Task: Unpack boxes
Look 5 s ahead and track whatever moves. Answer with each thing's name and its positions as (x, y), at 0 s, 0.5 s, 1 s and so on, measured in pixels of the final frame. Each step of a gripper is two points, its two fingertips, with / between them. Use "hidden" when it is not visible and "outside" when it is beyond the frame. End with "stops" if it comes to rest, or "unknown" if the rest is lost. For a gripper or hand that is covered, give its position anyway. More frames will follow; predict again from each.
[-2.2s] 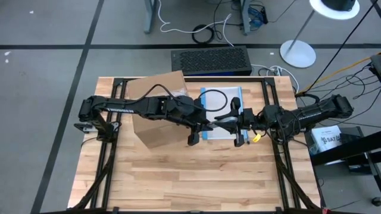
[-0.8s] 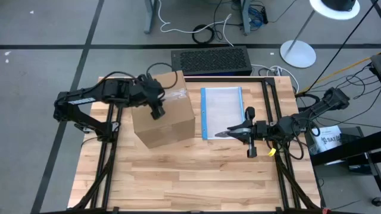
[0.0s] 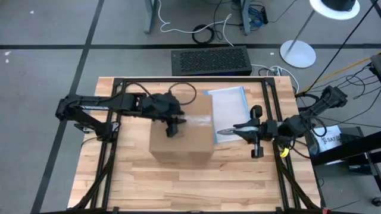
taped cardboard box: (182, 128) (184, 129) (185, 129) (187, 129) (188, 130) (190, 133) (194, 138) (199, 144) (201, 143) stops
grey utility knife: (237, 130) (208, 117) (182, 113) (169, 116) (170, 117) (173, 118) (177, 118) (181, 119) (180, 121) (181, 123) (185, 124)
robot's left gripper: (184, 115)/(186, 122) (162, 114)/(164, 122) (151, 128)/(151, 136) (156, 135)/(156, 143) (158, 135)/(158, 143) (163, 137)/(163, 146) (163, 136)/(163, 144) (167, 139)/(167, 147) (173, 143)/(173, 151) (172, 141)/(171, 149) (175, 139)/(174, 148)
robot's right gripper: (233, 130)/(233, 126) (199, 119)/(200, 115) (167, 112)/(168, 109) (161, 113)/(162, 110) (160, 117)/(160, 113) (161, 120)/(161, 117) (171, 123)/(171, 120) (169, 122)/(170, 119) (168, 124)/(168, 121) (169, 125)/(169, 121) (170, 118)/(171, 115)

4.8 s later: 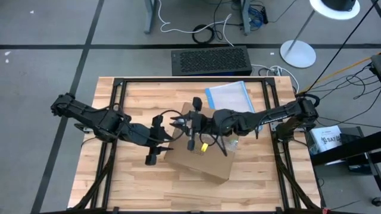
taped cardboard box: (202, 143) (202, 143) (202, 143) (200, 142) (192, 138) (190, 137) (190, 137) (190, 137) (190, 137) (194, 136) (198, 134)
grey utility knife: (182, 122) (189, 125) (207, 134) (209, 136) (205, 131) (203, 125) (202, 124) (201, 124) (202, 126) (211, 128) (221, 127)
robot's left gripper: (175, 140)/(174, 148) (177, 136)/(175, 145) (186, 121)/(184, 129) (182, 125)/(180, 132) (176, 122)/(174, 129) stops
robot's right gripper: (169, 122)/(170, 118) (180, 122)/(181, 118) (199, 132)/(201, 128) (201, 133)/(203, 129) (191, 129)/(192, 125) (198, 124)/(199, 121) (192, 123)/(193, 119) (189, 123)/(190, 119) (188, 126)/(189, 122) (201, 129)/(202, 126) (212, 127)/(212, 124)

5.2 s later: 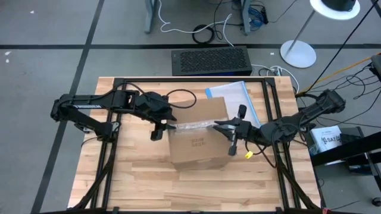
grey utility knife: (223, 126) (224, 125) (222, 125) (223, 124) (226, 123) (224, 124) (226, 127) (235, 131) (245, 136) (253, 140) (258, 148)
robot's left gripper: (175, 120)/(174, 128) (181, 126)/(179, 135) (186, 151)/(183, 158) (176, 141)/(174, 149) (176, 139)/(174, 146) (176, 138)/(174, 146) (176, 138)/(174, 146) (177, 137)/(175, 145) (177, 137)/(175, 145) (177, 137)/(175, 144) (177, 131)/(176, 138)
robot's right gripper: (214, 127)/(215, 124) (214, 125)/(215, 122) (213, 124)/(214, 120) (213, 123)/(214, 120) (216, 123)/(217, 119) (216, 122)/(217, 119) (216, 125)/(217, 122) (227, 131)/(228, 127) (240, 135)/(241, 131) (245, 137)/(246, 133) (256, 154)/(256, 150)

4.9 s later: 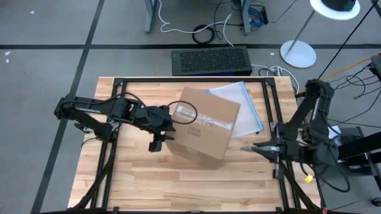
taped cardboard box: (202, 127) (201, 127) (207, 126) (213, 126) (218, 126) (207, 124) (206, 125) (206, 125) (207, 125) stops
white zip pouch with blue edges: (234, 111) (234, 111) (238, 116) (241, 121) (245, 127) (242, 128) (241, 129) (241, 129) (241, 127) (241, 125) (240, 124)
grey utility knife: (260, 149) (254, 147) (241, 150) (229, 153) (216, 156) (222, 163) (215, 160) (215, 159) (220, 157) (226, 155) (230, 155)
robot's left gripper: (176, 132)/(176, 139) (176, 130)/(175, 138) (182, 122)/(181, 130) (183, 107)/(184, 115) (199, 122)/(198, 129) (189, 121)/(188, 129) (187, 123)/(186, 130) (187, 122)/(186, 130) (187, 122)/(186, 129) (188, 122)/(187, 127) (188, 122)/(187, 126)
robot's right gripper: (253, 149)/(254, 145) (246, 146)/(247, 142) (242, 146)/(242, 143) (216, 162)/(215, 158) (208, 160)/(207, 156) (214, 167)/(213, 163) (206, 164)/(206, 160) (207, 162)/(206, 158) (211, 160)/(211, 156) (219, 157)/(219, 153) (222, 155)/(222, 151)

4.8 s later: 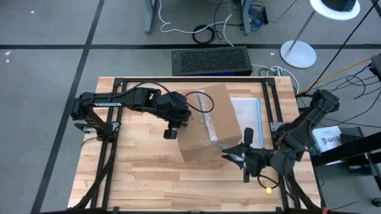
taped cardboard box: (208, 122) (208, 122) (209, 121) (209, 120) (209, 119) (208, 119) (208, 121) (206, 117) (204, 114) stops
white zip pouch with blue edges: (240, 124) (240, 124) (240, 121) (239, 119) (239, 118) (238, 118) (238, 117) (239, 123) (241, 129) stops
grey utility knife: (230, 153) (230, 158) (229, 154) (227, 151) (230, 149) (233, 147) (227, 147) (222, 149) (217, 151) (212, 149) (208, 147)
robot's left gripper: (188, 122)/(187, 126) (188, 122)/(187, 126) (188, 123)/(187, 126) (188, 122)/(187, 126) (188, 122)/(187, 126) (188, 123)/(187, 127) (190, 128)/(189, 132) (183, 112)/(183, 116) (186, 108)/(186, 112) (189, 120)/(189, 124) (190, 123)/(189, 127)
robot's right gripper: (221, 155)/(222, 151) (221, 159)/(221, 156) (215, 155)/(215, 151) (217, 151)/(217, 148) (219, 149)/(220, 146) (224, 147)/(225, 143) (217, 147)/(217, 143) (209, 154)/(209, 151) (206, 154)/(206, 150) (201, 149)/(201, 146) (198, 148)/(198, 144)

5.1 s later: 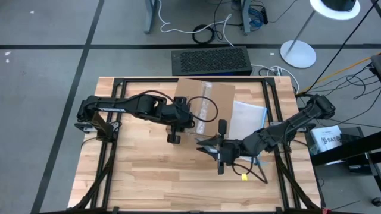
taped cardboard box: (204, 114) (204, 114) (204, 114) (204, 114) (204, 114) (204, 114) (198, 116) (197, 118) (200, 121) stops
grey utility knife: (207, 146) (205, 145) (206, 144) (208, 144) (209, 144) (214, 147) (223, 145) (232, 147) (238, 151) (245, 152) (239, 146)
robot's left gripper: (190, 123)/(189, 127) (190, 123)/(189, 127) (190, 124)/(189, 128) (190, 124)/(189, 128) (190, 125)/(189, 129) (190, 125)/(189, 129) (186, 126)/(185, 130) (185, 125)/(184, 130) (177, 115)/(177, 119) (163, 107)/(164, 111) (168, 104)/(170, 108)
robot's right gripper: (196, 148)/(196, 145) (194, 147)/(194, 144) (198, 146)/(198, 143) (206, 149)/(206, 146) (198, 145)/(198, 141) (204, 148)/(204, 144) (214, 148)/(215, 144) (222, 147)/(223, 144) (229, 152)/(230, 148) (237, 152)/(238, 148) (229, 145)/(230, 142)

